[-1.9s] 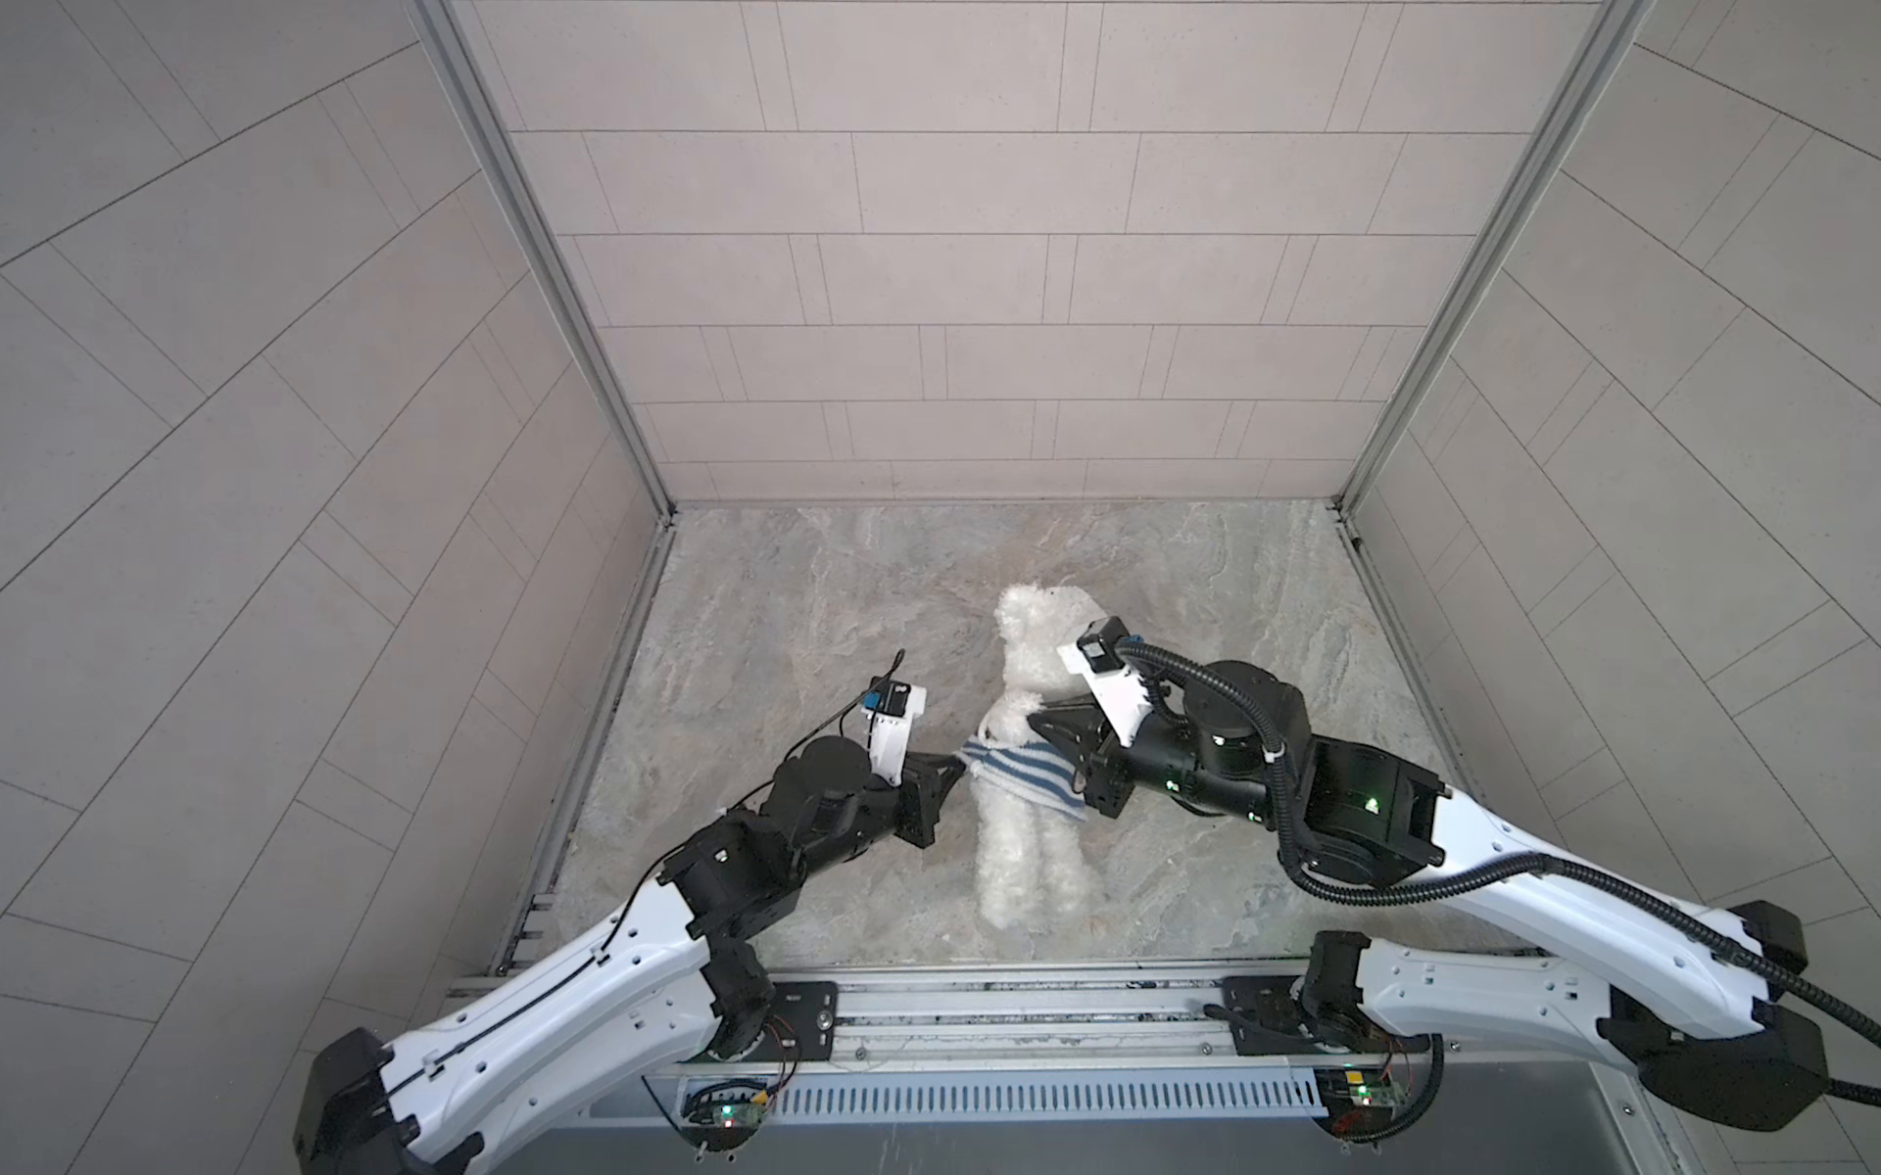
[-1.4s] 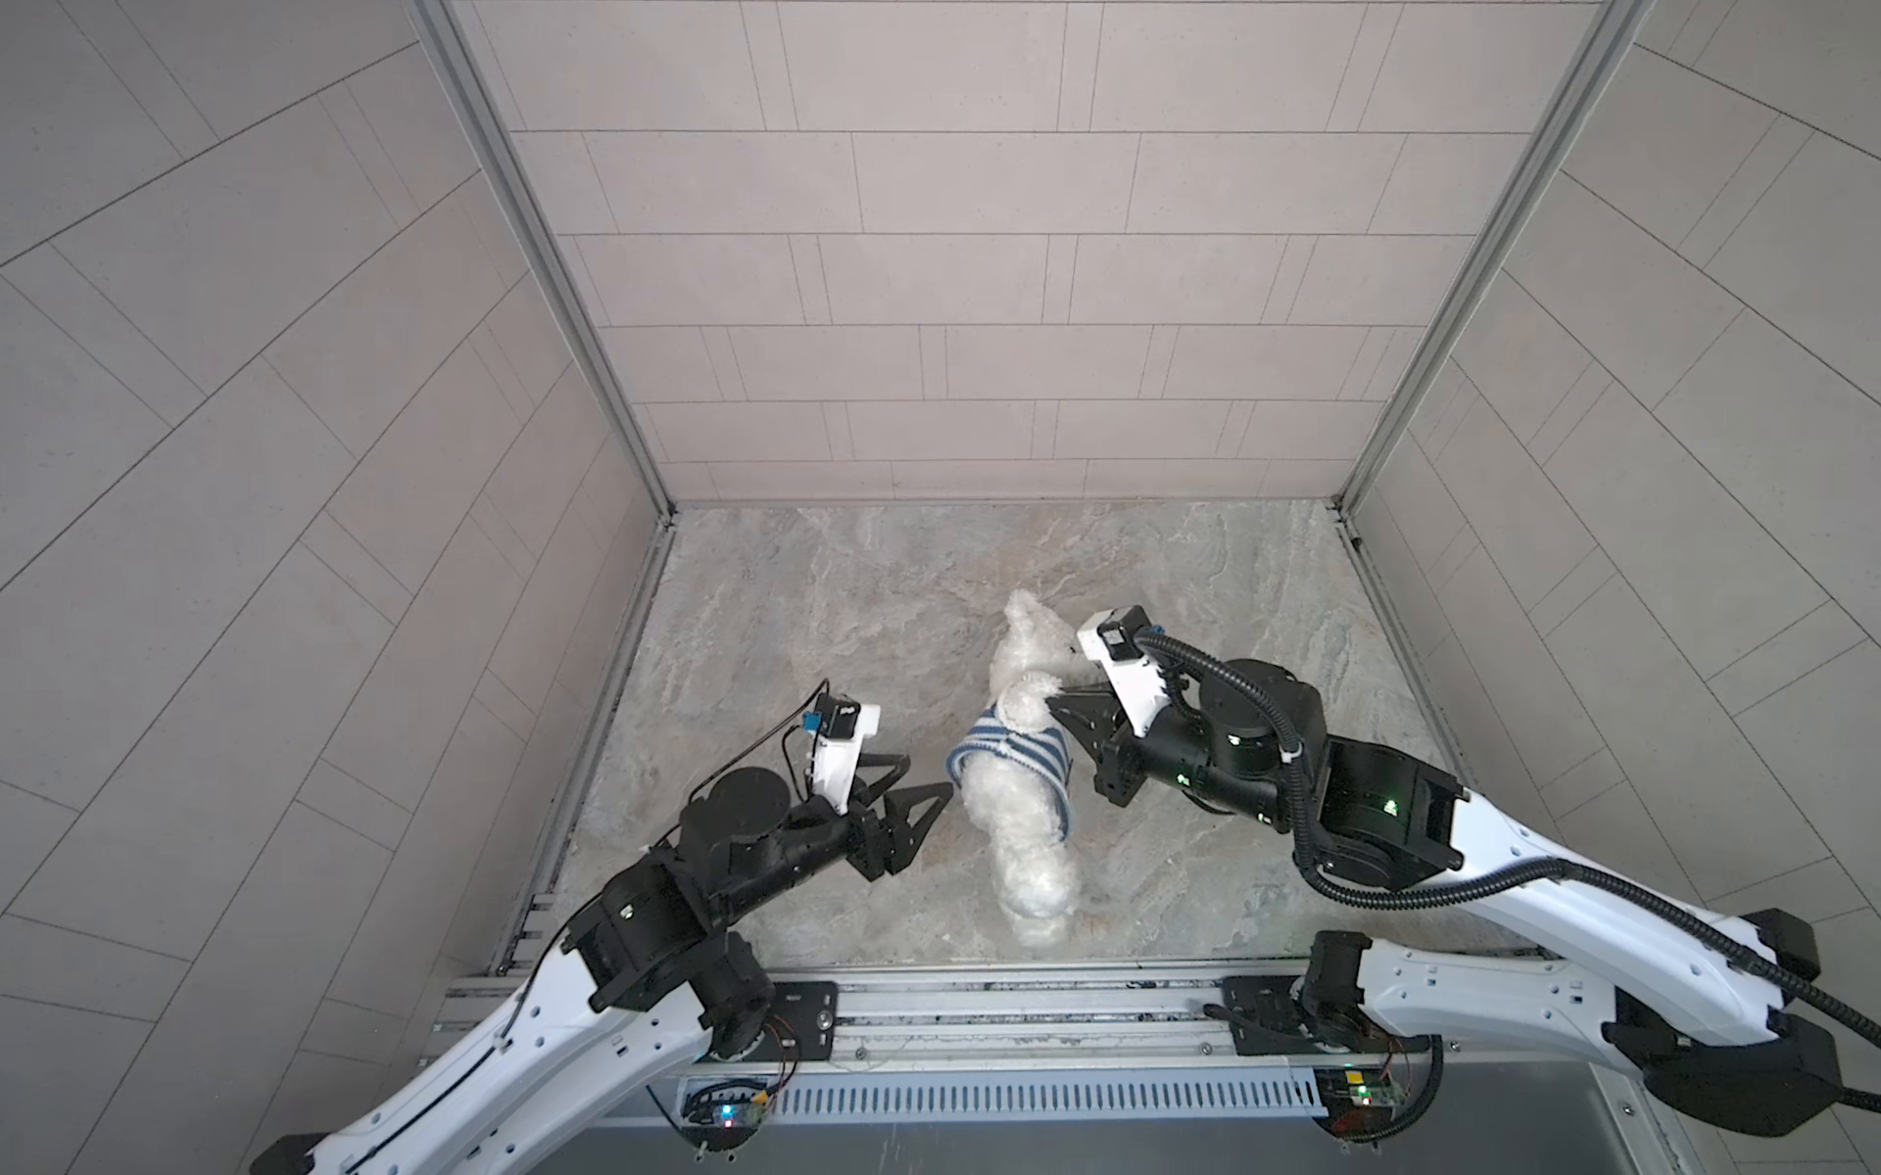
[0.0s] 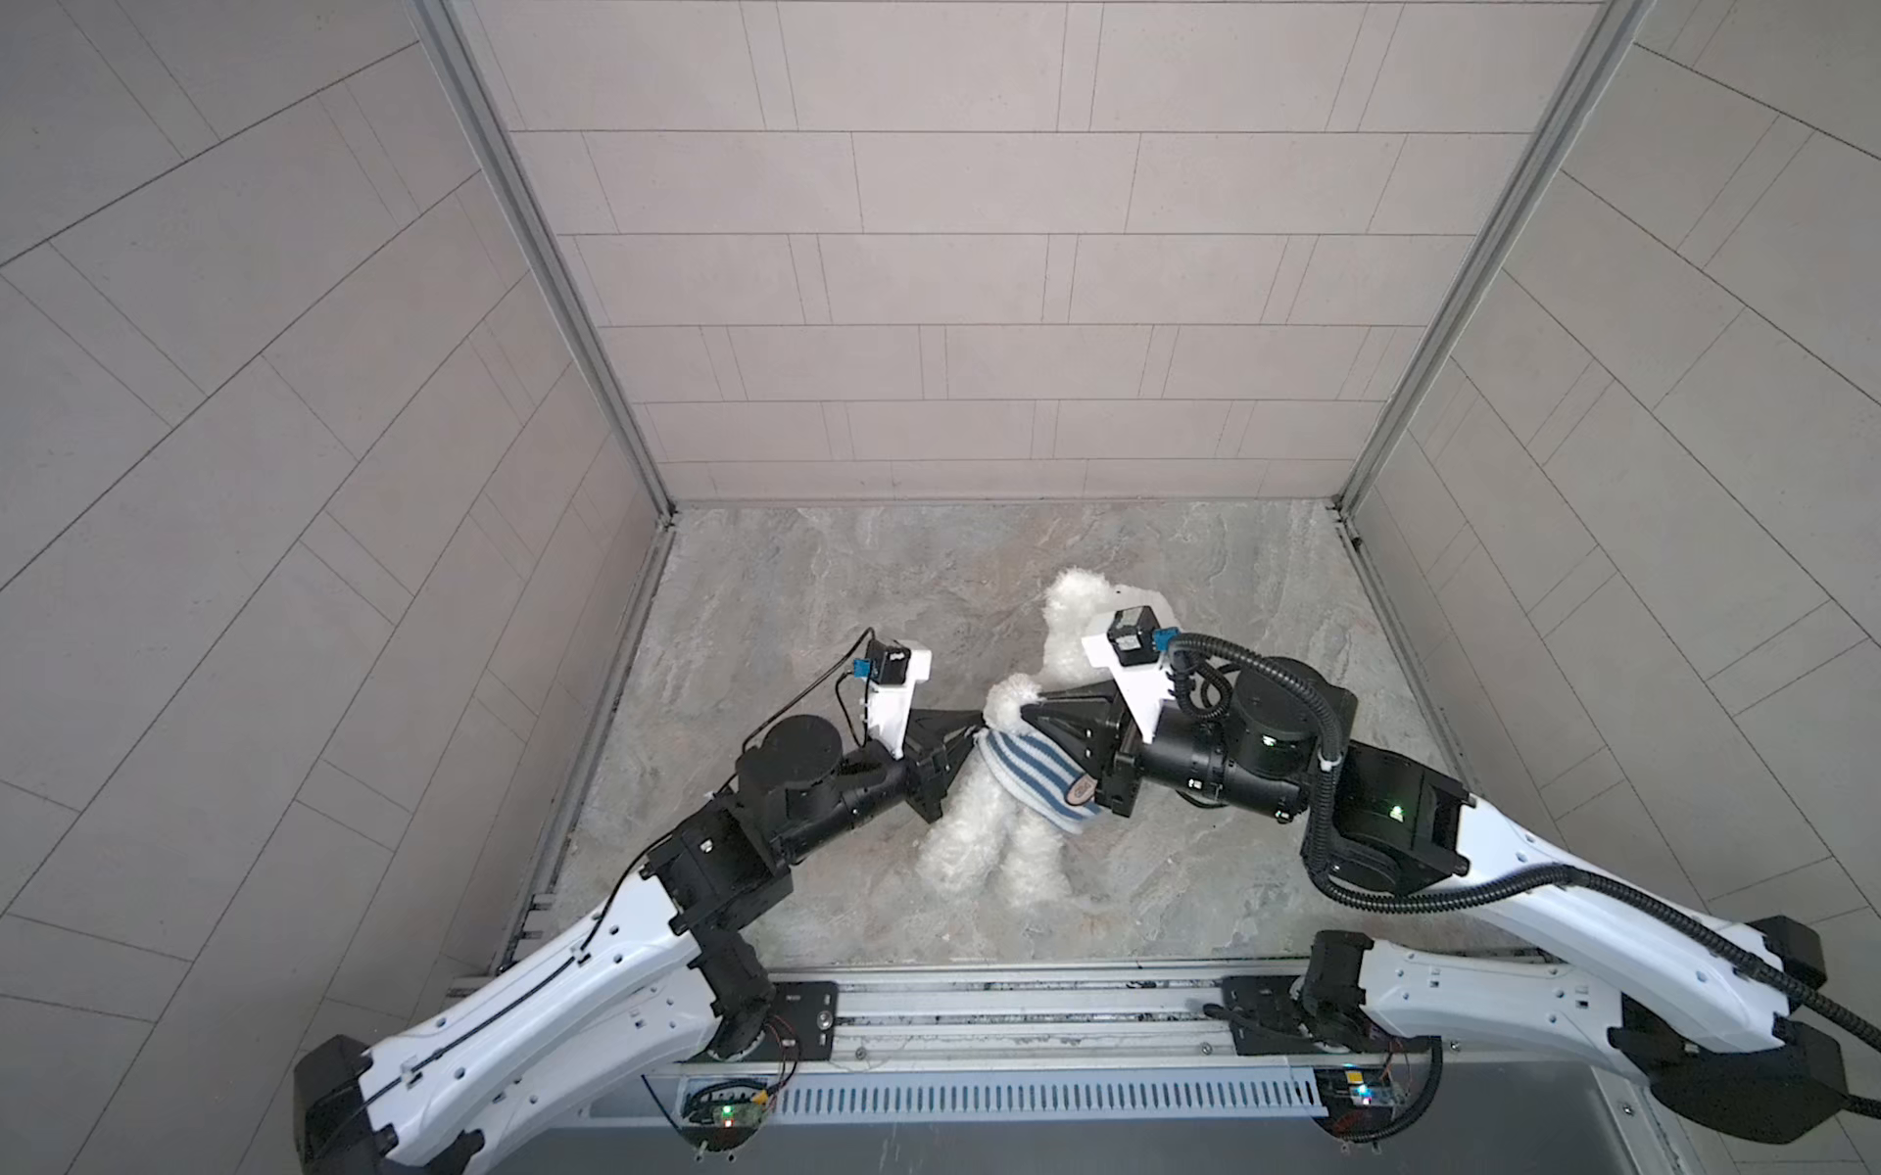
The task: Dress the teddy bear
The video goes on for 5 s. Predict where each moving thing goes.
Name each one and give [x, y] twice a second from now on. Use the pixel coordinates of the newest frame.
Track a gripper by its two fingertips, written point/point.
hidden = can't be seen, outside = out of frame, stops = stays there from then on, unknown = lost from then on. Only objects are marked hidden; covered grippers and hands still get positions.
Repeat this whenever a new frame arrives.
left gripper: [982, 717]/[982, 728] [972, 711]/[980, 723] [962, 706]/[979, 717] [936, 732]/[962, 742] [904, 763]/[927, 769] [978, 752]/[1001, 764] [1037, 746]/[1053, 763] [1034, 742]/[1045, 761] [1008, 736]/[1017, 756] stops
right gripper: [1026, 702]/[1023, 714] [1028, 698]/[1026, 708] [1031, 694]/[1028, 703] [1048, 691]/[1043, 703] [1008, 714]/[999, 736] [1083, 706]/[1076, 721] [1133, 731]/[1126, 743] [1129, 744]/[1119, 756] [1106, 741]/[1095, 753] [1081, 734]/[1070, 748] [1058, 730]/[1045, 746]

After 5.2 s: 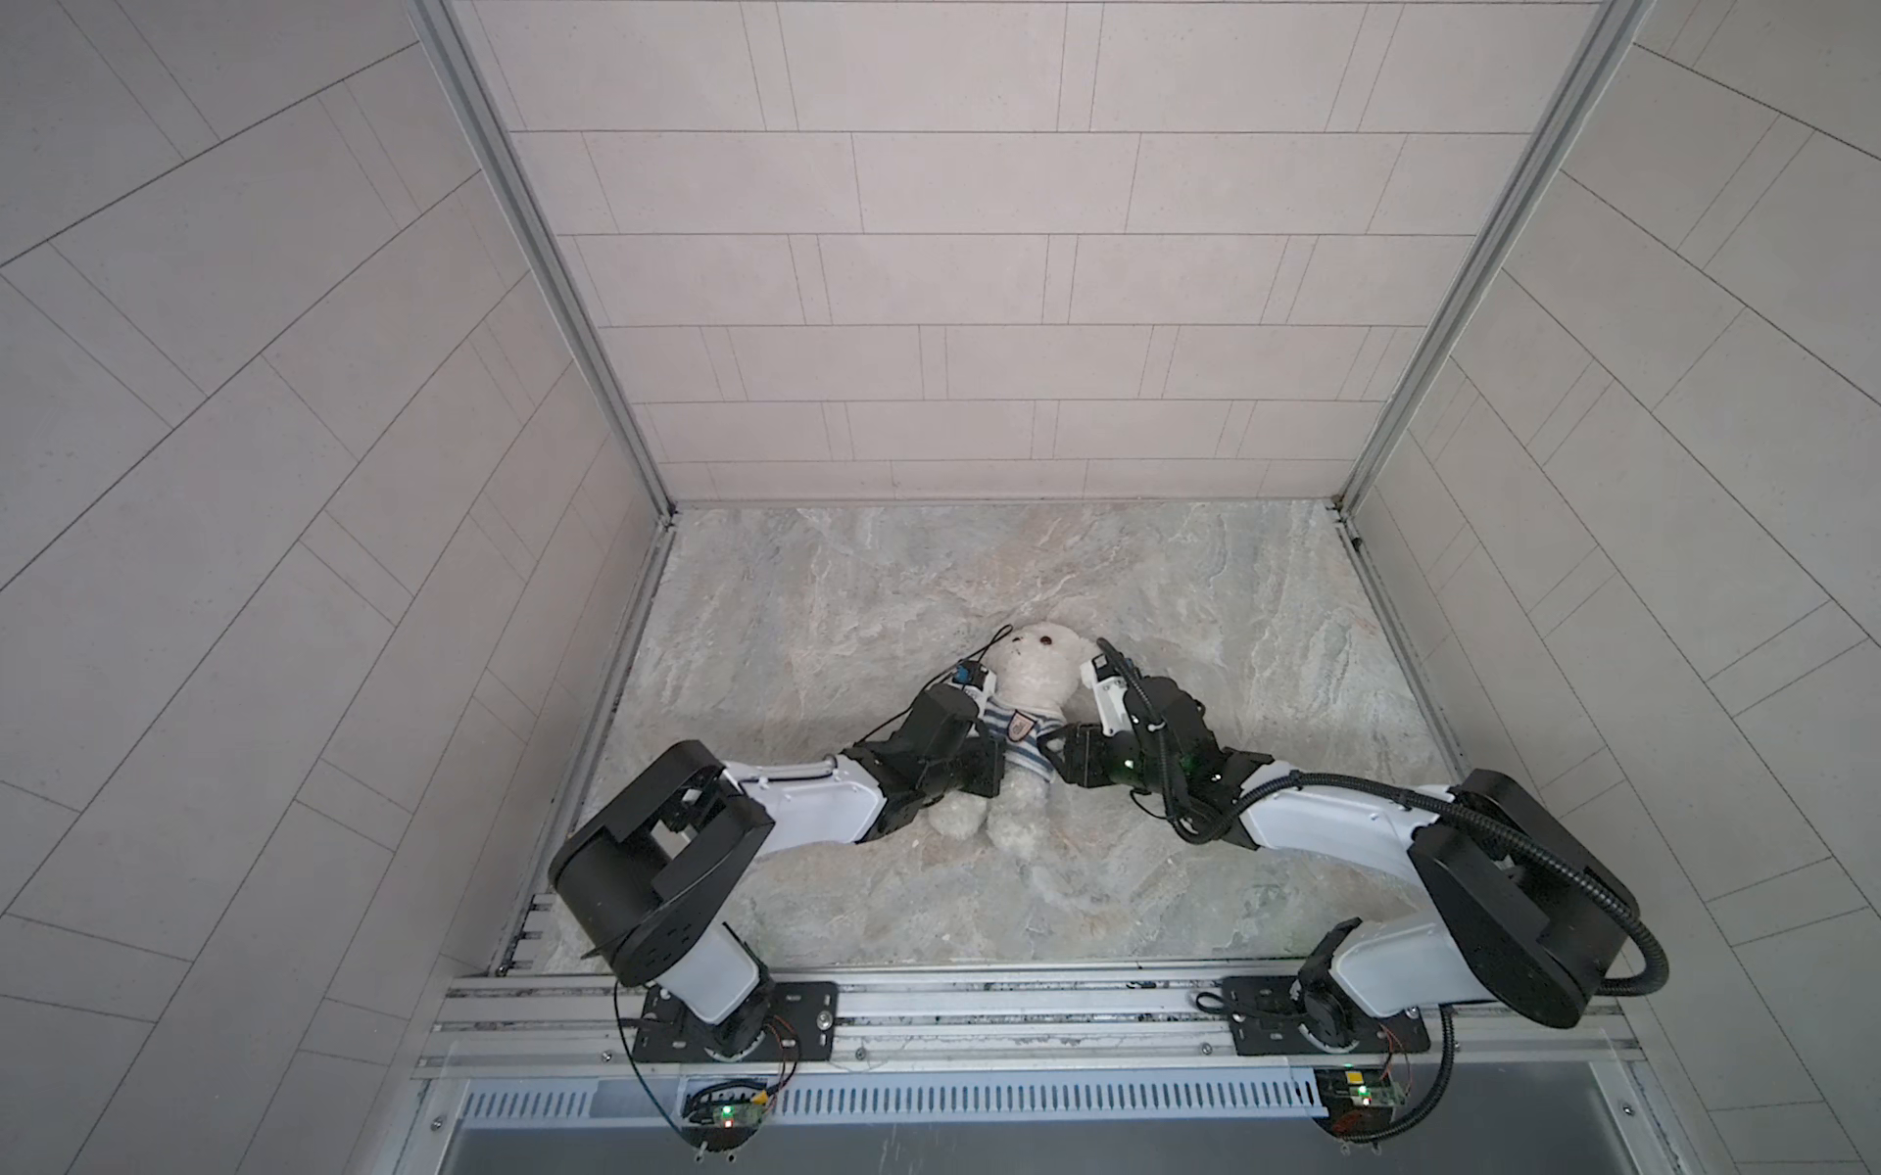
white teddy bear: [1017, 737] [1002, 746] [1002, 773] stops
blue and white striped sweater: [1020, 740] [1005, 752] [993, 773] [992, 776] [990, 778] [988, 778] [988, 778] [987, 778] [973, 775] [996, 781] [993, 781]
left gripper: [993, 743]/[1002, 761] [985, 761]/[999, 773] [976, 781]/[991, 793] [980, 781]/[992, 793] [979, 781]/[991, 794] [973, 781]/[985, 796] [976, 781]/[988, 796] [968, 781]/[983, 793] [941, 776]/[955, 784] [952, 790]/[973, 802] [961, 802]/[979, 814]
right gripper: [1049, 728]/[1035, 746] [1049, 740]/[1038, 755] [1038, 784]/[1026, 799] [1026, 799]/[1015, 812] [1043, 798]/[1031, 809] [1102, 773]/[1087, 781] [1085, 758]/[1070, 770] [1093, 746]/[1078, 758] [1087, 740]/[1073, 752] [1102, 746]/[1090, 761] [1102, 746]/[1090, 761]

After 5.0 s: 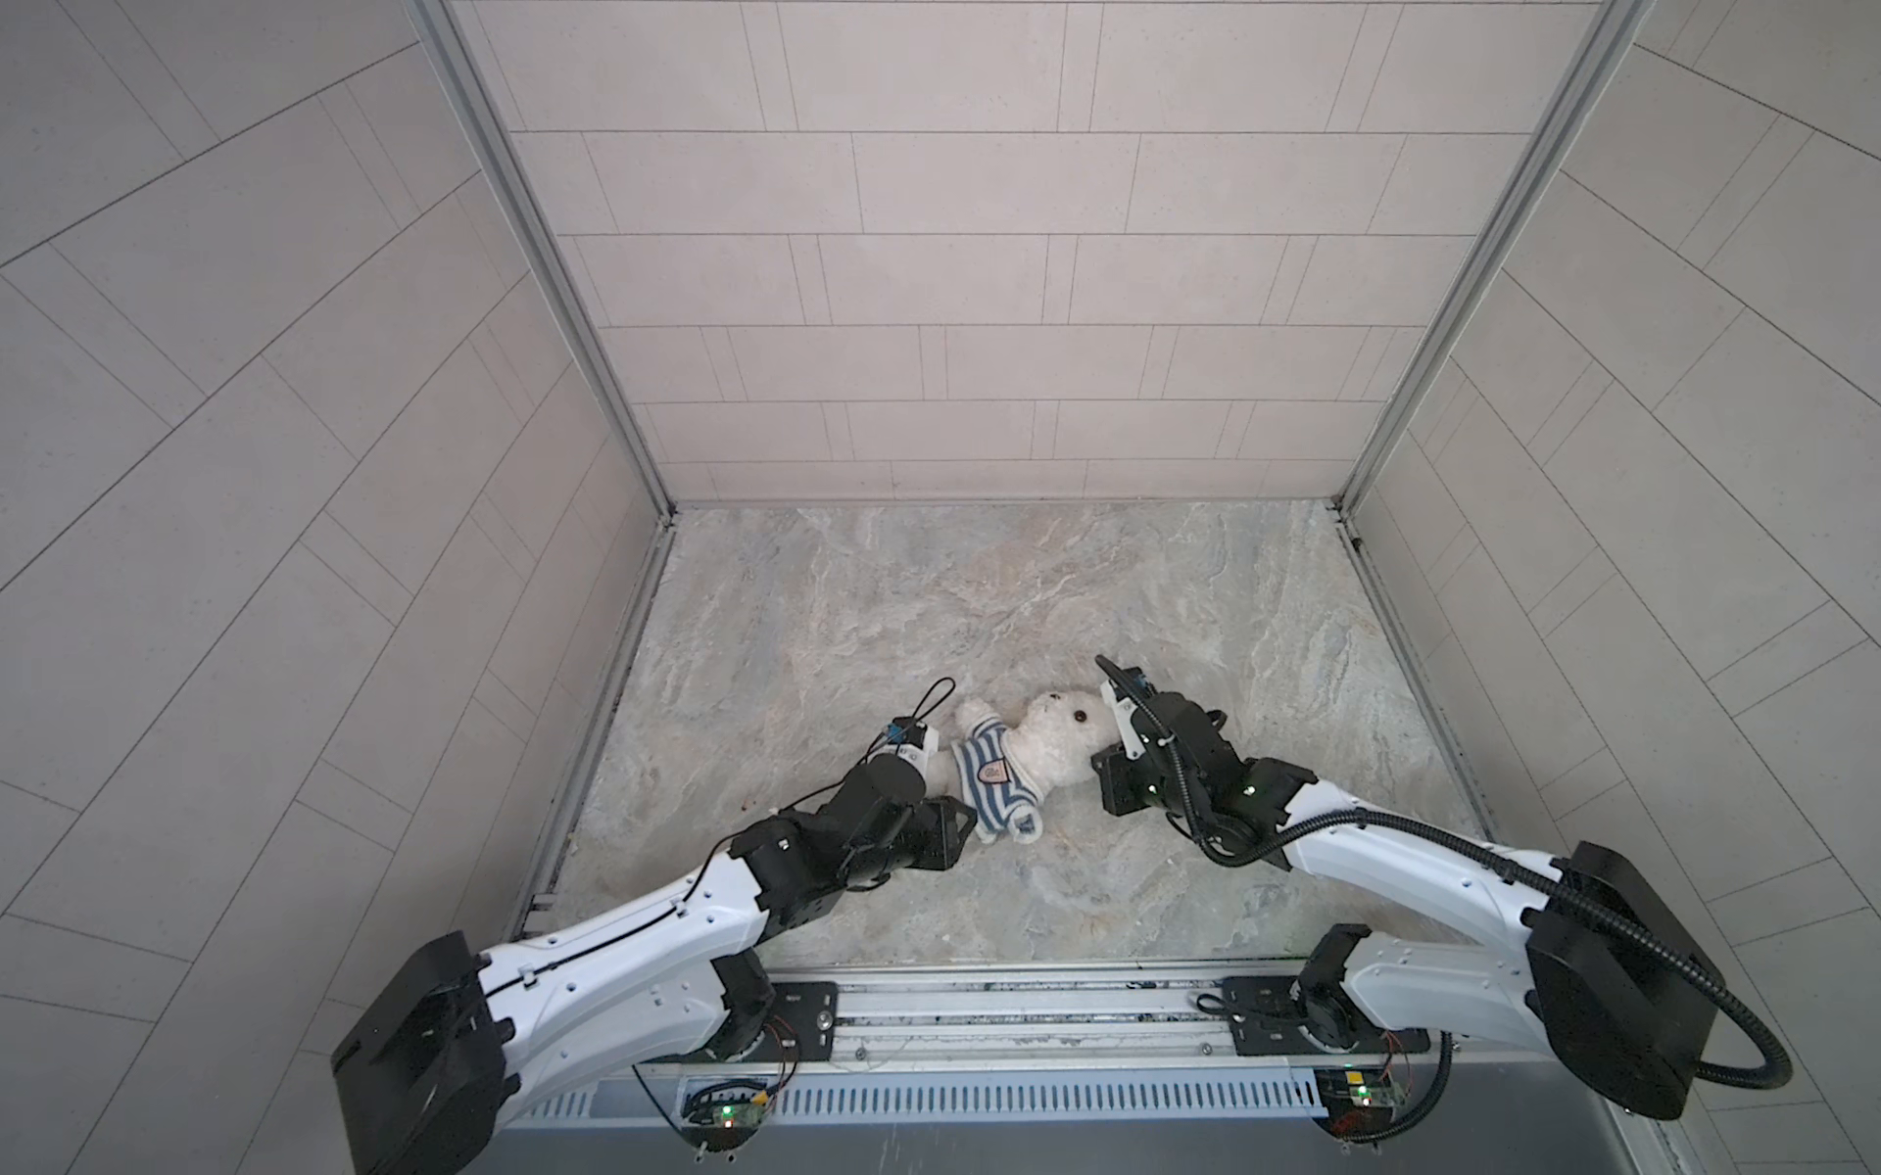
blue and white striped sweater: [993, 781] [997, 781] [998, 782] [996, 783] [993, 784] [997, 784] [998, 784] [995, 782] [991, 775] [985, 761] [963, 753]
left gripper: [961, 802]/[979, 814] [962, 785]/[978, 795] [957, 779]/[971, 788] [954, 780]/[967, 789] [952, 781]/[964, 790] [959, 778]/[971, 787] [961, 778]/[973, 787] [961, 778]/[973, 786] stops
right gripper: [1102, 746]/[1090, 761] [1107, 750]/[1096, 764] [1116, 756]/[1101, 775] [1124, 763]/[1103, 790] [1132, 770]/[1105, 805] [1053, 823]/[1040, 843] [1013, 817]/[1009, 832] [996, 811]/[993, 826] [988, 805]/[985, 820] [988, 787]/[985, 802] [986, 773]/[983, 786]

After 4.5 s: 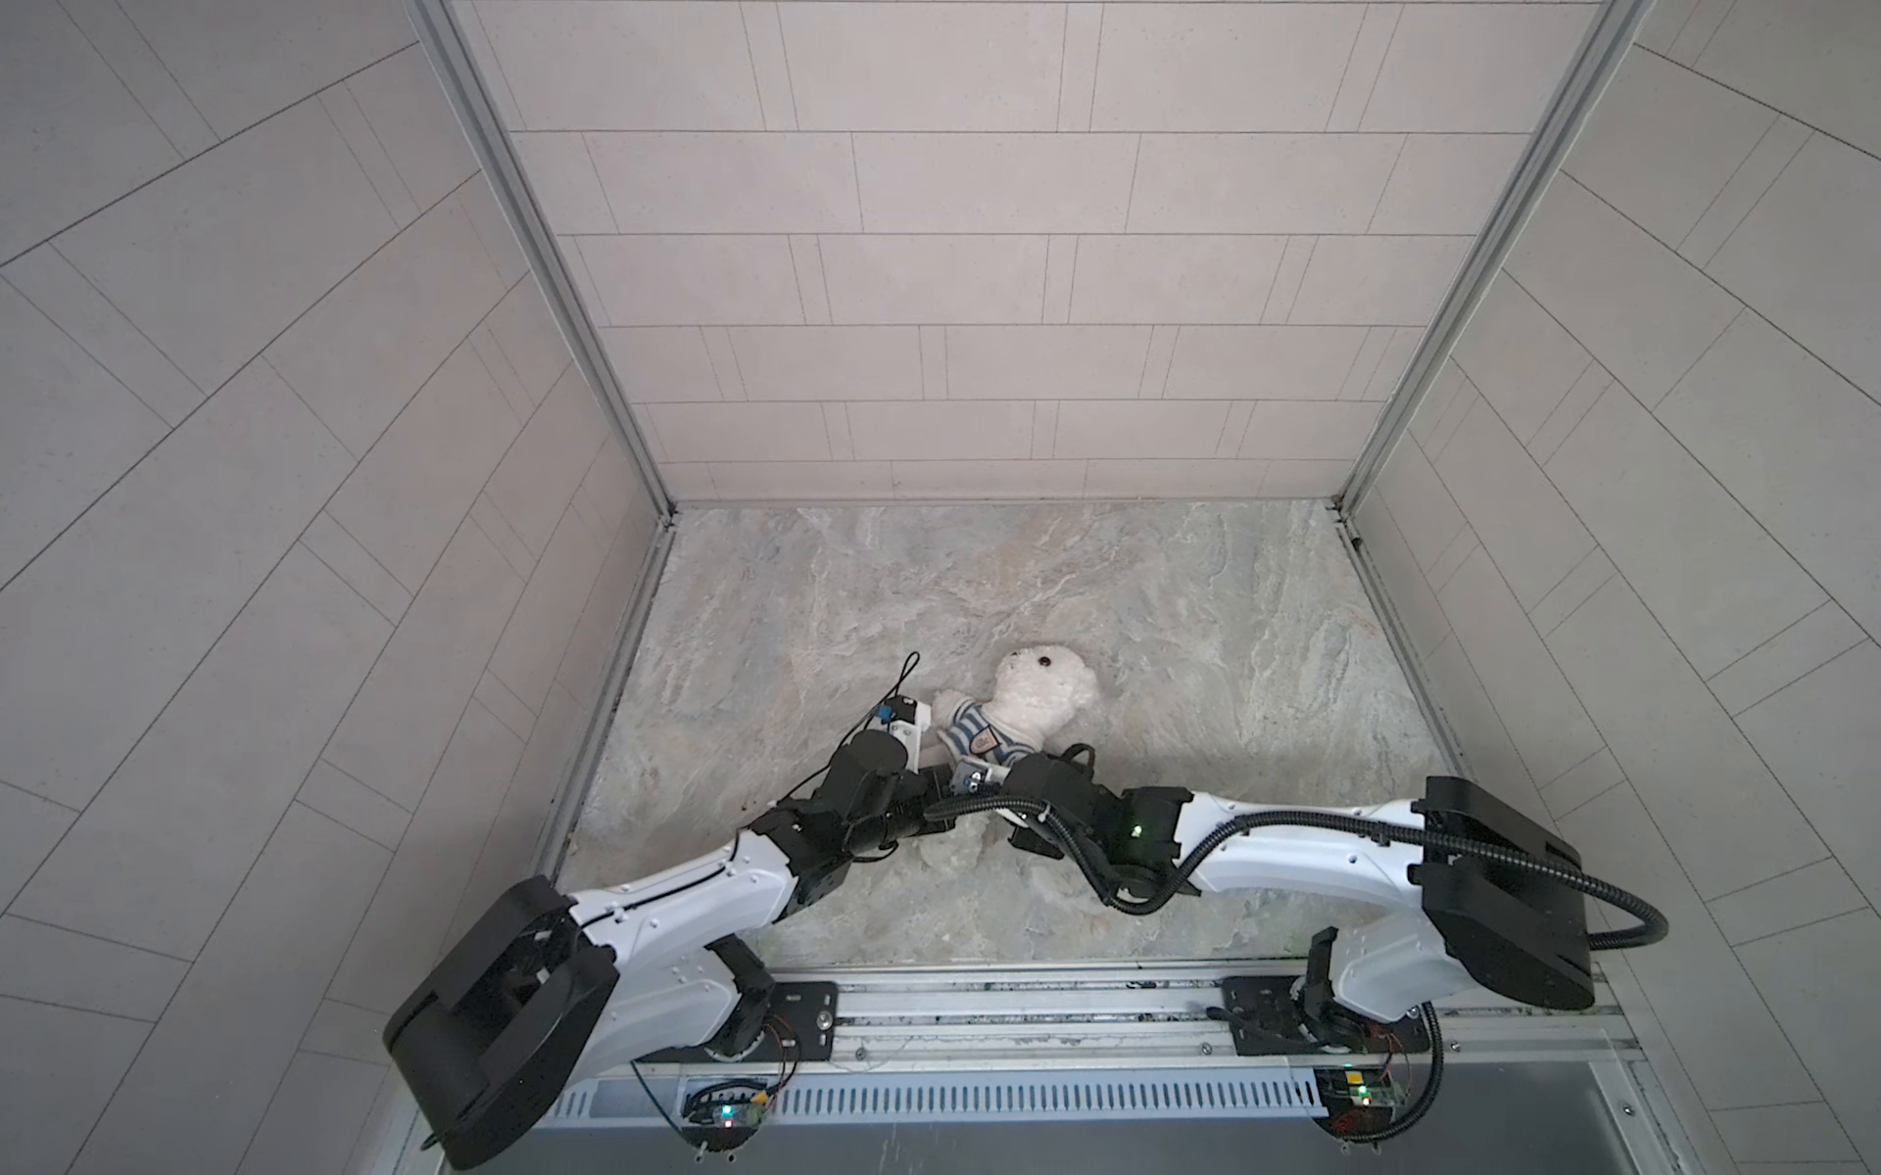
white teddy bear: [988, 752] [966, 747] [958, 747] [993, 767] [1003, 785] [1006, 799] [1008, 799] [1009, 799] [1013, 801] [1020, 814] [1014, 784]
blue and white striped sweater: [985, 761] [963, 753] [950, 752] [969, 779] [978, 796] [985, 807] [985, 804] [986, 803] [991, 811] [991, 828] [1005, 805]
right gripper: [988, 787]/[985, 802] [986, 773]/[983, 786] [989, 761]/[985, 774] [1008, 768]/[1002, 783] [1019, 789]/[1012, 804] [1010, 800]/[1002, 817] [993, 813]/[987, 827] [991, 807]/[985, 819] [998, 804]/[992, 816] [1020, 802]/[1017, 814] [1014, 761]/[1011, 770]

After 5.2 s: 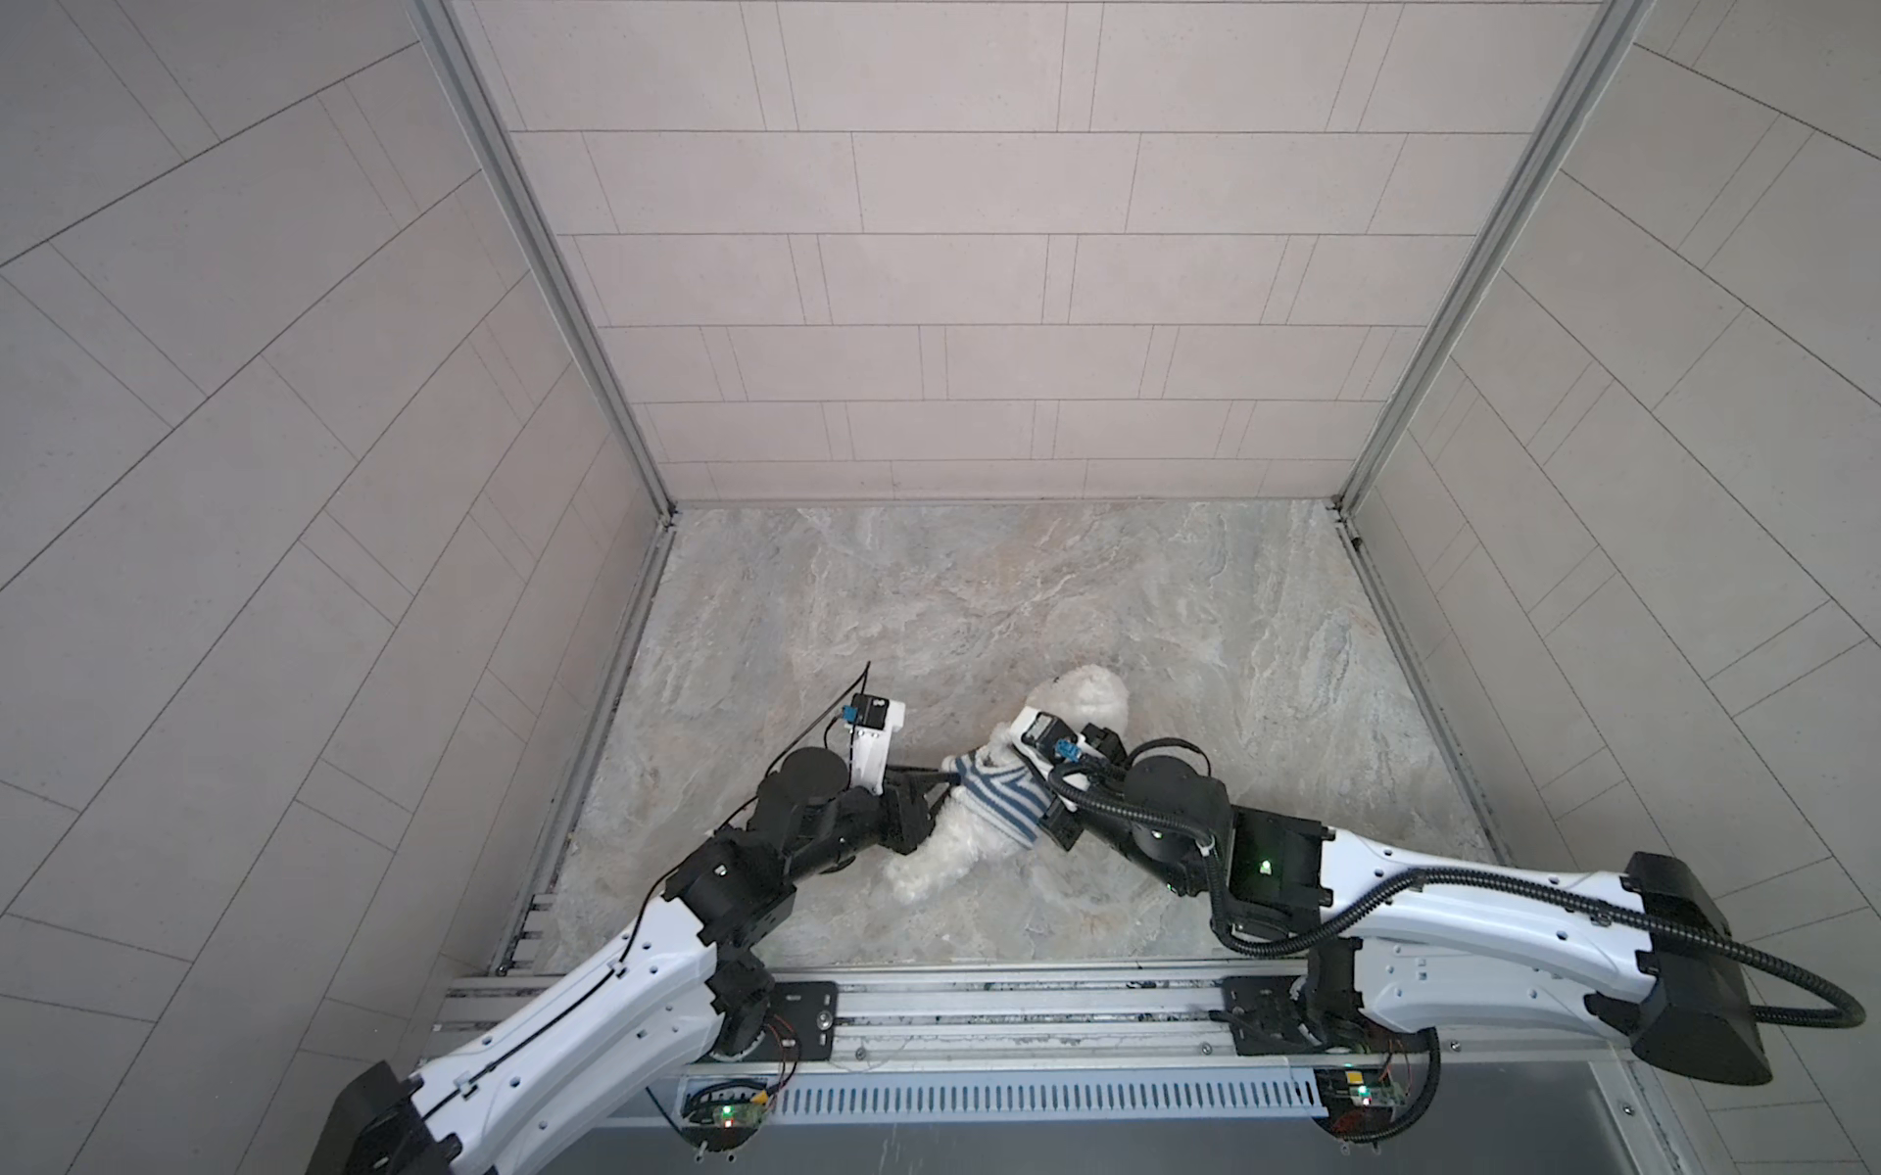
white teddy bear: [1011, 775] [1019, 755] [1026, 735] [1031, 726] [1040, 742] [1032, 710] [1007, 760] [980, 816] [999, 829] [1013, 833] [1023, 835]
blue and white striped sweater: [999, 793] [1002, 765] [1004, 738] [1006, 720] [992, 720] [1010, 717] [999, 769] [985, 825] [1005, 840] [1018, 843] [1027, 843]
left gripper: [955, 773]/[955, 781] [969, 747]/[969, 756] [983, 722]/[983, 731] [985, 711]/[985, 720] [960, 700]/[960, 709] [958, 716]/[966, 724] [949, 715]/[961, 726] [938, 714]/[956, 726] [983, 778]/[999, 794] [1005, 799]/[1019, 816] [1016, 804]/[1031, 820]
right gripper: [1017, 746]/[1014, 755] [1021, 718]/[1017, 727] [1024, 691]/[1019, 700] [1034, 681]/[1028, 690] [1035, 706]/[1023, 715] [1043, 664]/[1034, 673] [1034, 727]/[1025, 737] [1023, 797]/[1015, 809] [1082, 777]/[1057, 807] [1096, 778]/[1071, 807] [1091, 789]/[1072, 811]

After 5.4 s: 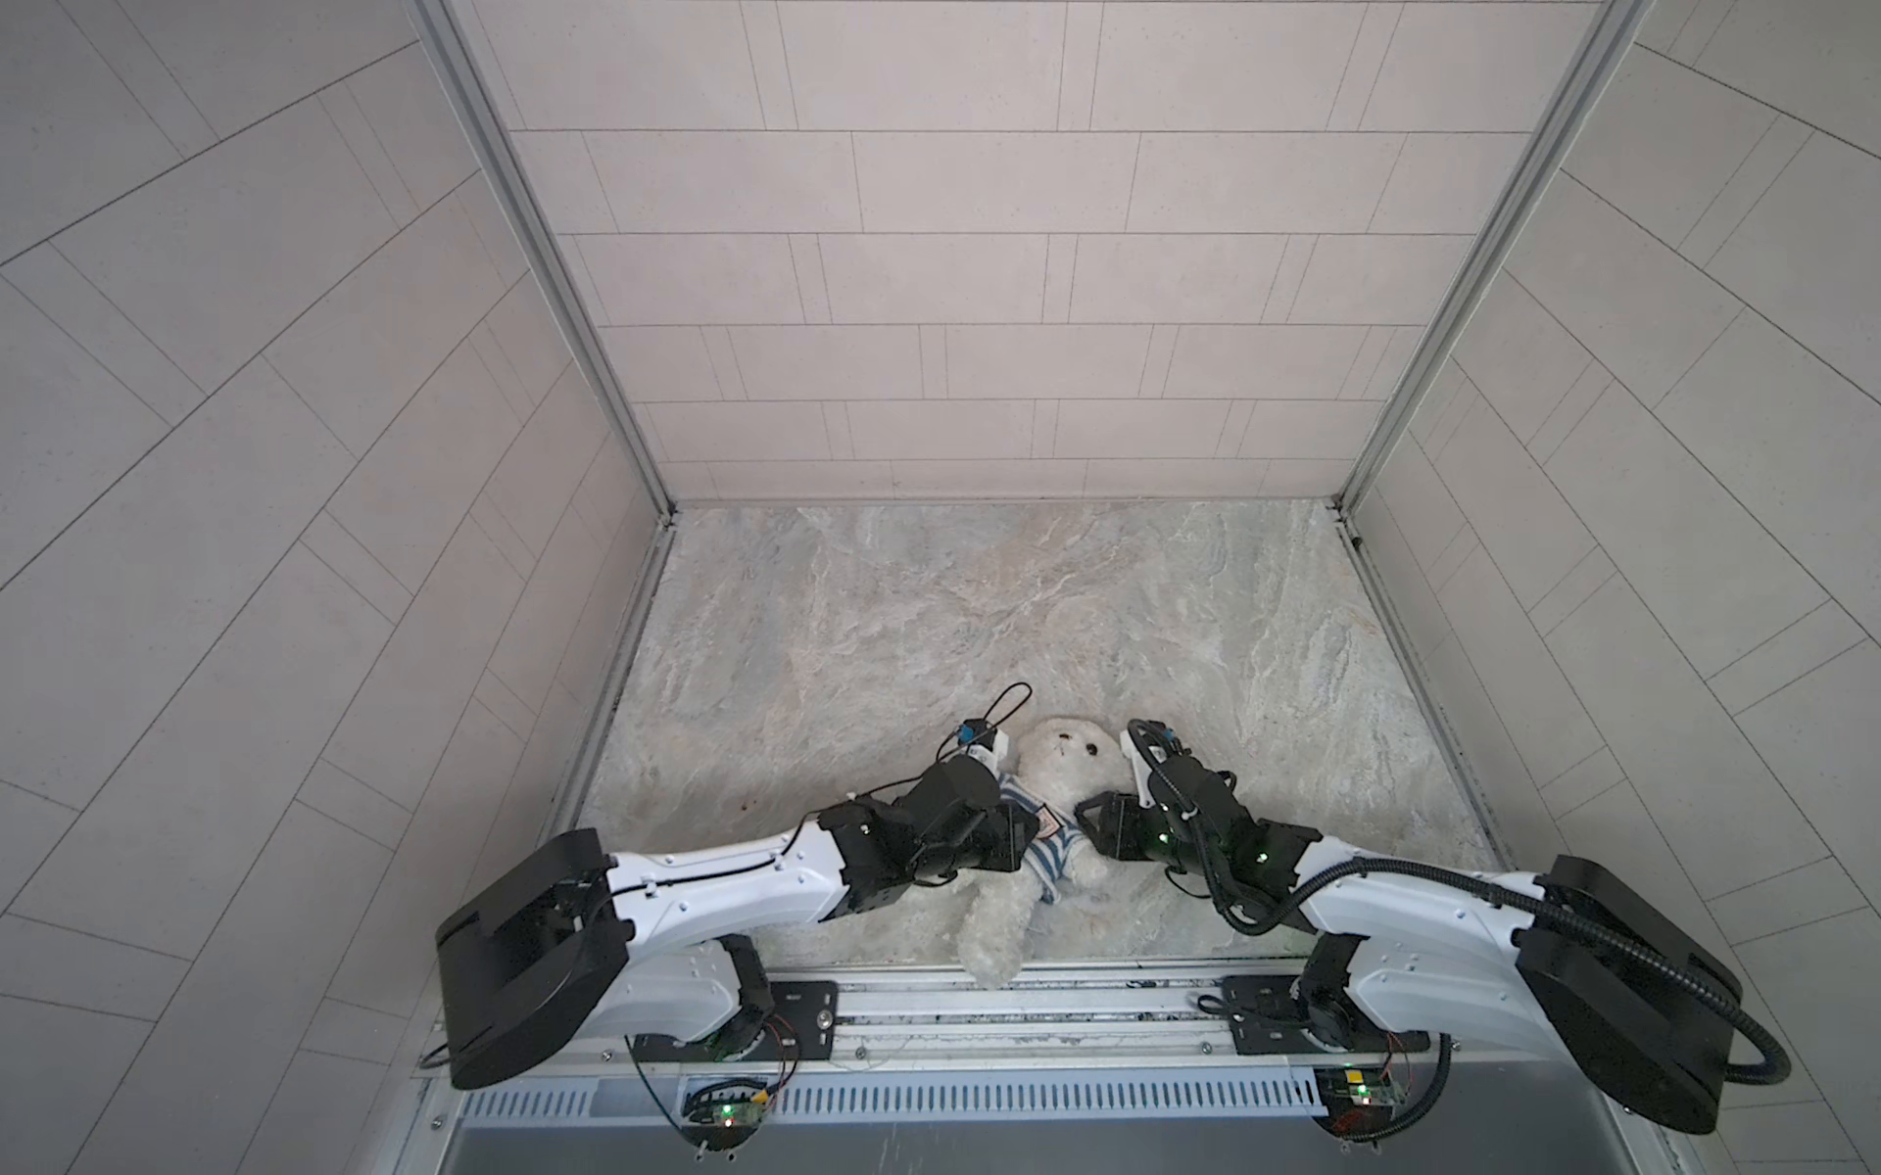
white teddy bear: [1032, 837] [1002, 828] [1001, 827] [999, 825] [1002, 825] [1005, 825] [1007, 811] [1052, 729] [1079, 667] [1069, 660] [1067, 655]
blue and white striped sweater: [1035, 843] [1008, 825] [1004, 821] [999, 817] [1002, 818] [1005, 819] [1007, 810] [1048, 739] [1072, 685] [1060, 679] [1058, 676]
left gripper: [1026, 808]/[1040, 822] [1014, 799]/[1032, 814] [966, 761]/[985, 777] [917, 723]/[937, 740] [938, 736]/[955, 752] [960, 749]/[972, 764] [971, 740]/[983, 753] [958, 721]/[973, 732] [975, 702]/[986, 714] [1018, 686]/[1021, 698] [1020, 676]/[1023, 687]
right gripper: [1087, 799]/[1073, 814] [1046, 755]/[1032, 773] [1036, 746]/[1021, 764] [1026, 737]/[1011, 755] [1011, 741]/[996, 759] [996, 745]/[982, 763] [1008, 741]/[995, 754] [1068, 683]/[1056, 690] [1104, 640]/[1092, 643] stops

